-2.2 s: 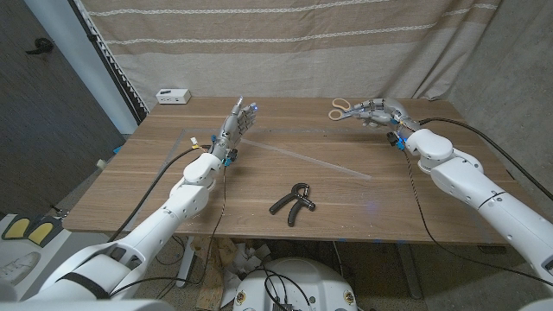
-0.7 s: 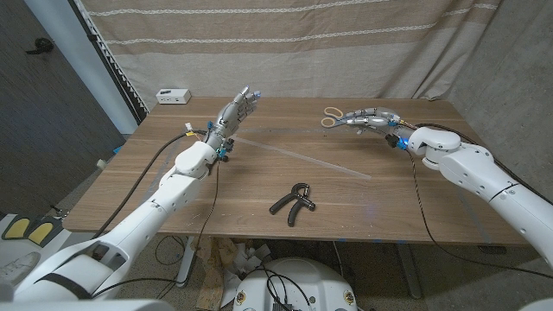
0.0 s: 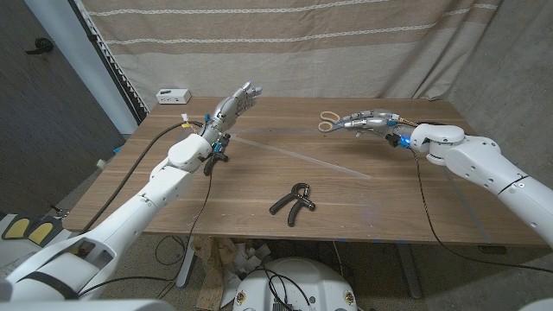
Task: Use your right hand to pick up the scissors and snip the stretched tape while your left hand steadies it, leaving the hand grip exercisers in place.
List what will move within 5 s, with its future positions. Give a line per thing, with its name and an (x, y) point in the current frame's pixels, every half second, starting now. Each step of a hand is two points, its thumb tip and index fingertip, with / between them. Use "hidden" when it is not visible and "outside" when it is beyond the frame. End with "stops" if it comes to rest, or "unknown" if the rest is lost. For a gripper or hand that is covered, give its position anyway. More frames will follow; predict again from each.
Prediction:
scissors with grey and yellow handles: (346, 124) (345, 127) (344, 128) (343, 129) (341, 131) (340, 132) stops
left robot hand: (251, 82)/(261, 89) (253, 82)/(263, 88) (262, 90)/(267, 90) (271, 99)/(271, 93) (278, 106)/(276, 95) (282, 109)/(282, 95) (285, 112)/(286, 97) (286, 114)/(287, 100) (287, 116)/(288, 103) stops
right robot hand: (343, 125)/(340, 123) (342, 128)/(340, 124) (341, 129)/(339, 126) (340, 131)/(338, 127) (339, 132)/(337, 128) stops

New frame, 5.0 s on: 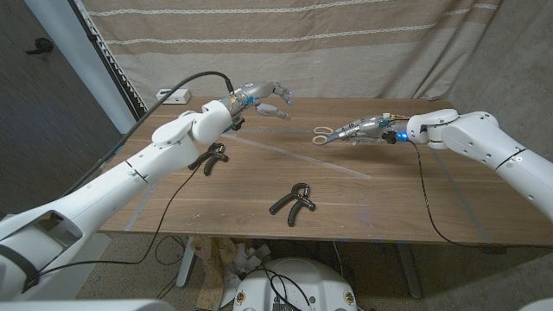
left robot hand: (289, 118)/(290, 105) (289, 118)/(289, 105) (291, 118)/(292, 105) (294, 119)/(296, 106) (298, 121)/(300, 109) (301, 122)/(304, 110) (305, 123)/(308, 111) (310, 126)/(312, 113) (311, 128)/(314, 116) (312, 129)/(316, 118) (313, 130)/(317, 120)

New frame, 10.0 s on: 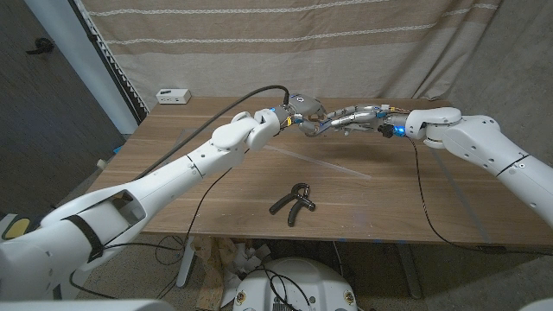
right robot hand: (331, 123)/(327, 117) (331, 122)/(326, 116) (331, 122)/(326, 115) (331, 122)/(326, 115) (332, 121)/(326, 114) (332, 121)/(327, 114) (332, 120)/(328, 113) (333, 114)/(328, 113) (333, 105)/(328, 112) (337, 98)/(331, 110) (344, 91)/(335, 106)

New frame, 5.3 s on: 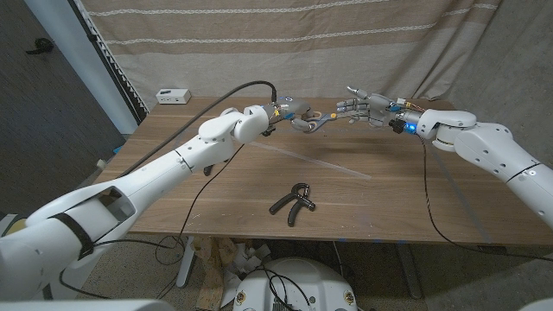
scissors with grey and yellow handles: (331, 118) (327, 111) (323, 103) (317, 97) (311, 93) (306, 88) (302, 85) (302, 87) (305, 92) stops
left robot hand: (313, 127)/(314, 117) (309, 122)/(311, 112) (305, 117)/(307, 107) (303, 115)/(307, 109) (302, 113)/(308, 113) (302, 112)/(309, 117) (302, 111)/(310, 118) (302, 110)/(314, 115) stops
right robot hand: (347, 87)/(337, 105) (354, 83)/(342, 100) (361, 79)/(348, 96) (364, 77)/(351, 94) stops

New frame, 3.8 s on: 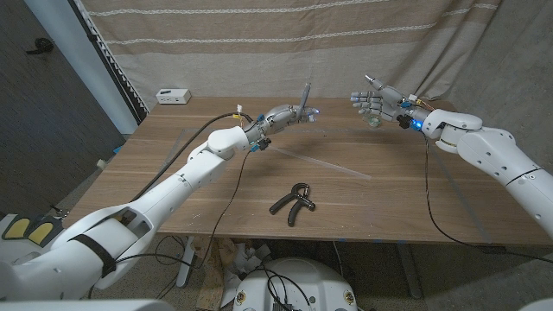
scissors with grey and yellow handles: (305, 92) (306, 92) (306, 91) (307, 90) (300, 91) (298, 94) (297, 96) (295, 97) (293, 98) (289, 99) (283, 101)
left robot hand: (302, 109)/(318, 112) (303, 109)/(317, 113) (304, 109)/(317, 115) (304, 110)/(316, 116) (300, 109)/(313, 115) (297, 106)/(307, 116) (296, 103)/(303, 117) (294, 101)/(301, 117) (292, 98)/(299, 117) (289, 97)/(295, 119) (285, 98)/(289, 122)

